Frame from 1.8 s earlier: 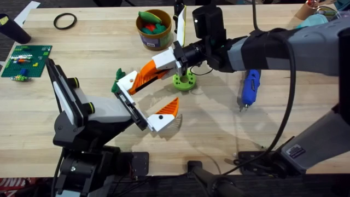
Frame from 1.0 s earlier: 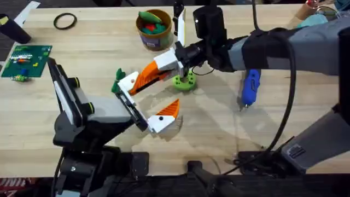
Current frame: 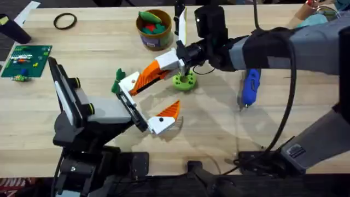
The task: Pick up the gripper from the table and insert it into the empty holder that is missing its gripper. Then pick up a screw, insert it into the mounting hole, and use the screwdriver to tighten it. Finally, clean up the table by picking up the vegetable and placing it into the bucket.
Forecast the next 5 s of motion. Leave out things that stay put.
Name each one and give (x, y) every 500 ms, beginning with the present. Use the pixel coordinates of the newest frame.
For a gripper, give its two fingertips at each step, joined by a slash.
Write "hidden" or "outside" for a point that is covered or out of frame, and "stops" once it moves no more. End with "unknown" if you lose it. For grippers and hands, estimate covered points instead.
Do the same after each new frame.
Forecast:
robot's right gripper: (146, 75)/(146, 75) (146, 75)/(146, 75) (142, 74)/(142, 74) (140, 73)/(141, 75) (134, 71)/(143, 82) (154, 54)/(157, 67) (162, 63)/(164, 76) (165, 72)/(166, 82) (164, 70)/(164, 80) (159, 77)/(161, 83) (158, 81)/(158, 82)

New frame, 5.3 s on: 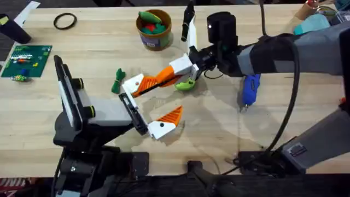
robot's right gripper: (158, 81)/(158, 81) (158, 80)/(158, 80) (155, 78)/(155, 78) (155, 77)/(155, 77) (153, 75)/(153, 75) (152, 74)/(152, 74) (151, 75)/(151, 75) (151, 74)/(151, 74) (143, 68)/(152, 82) (149, 56)/(158, 68) (151, 28)/(169, 34)

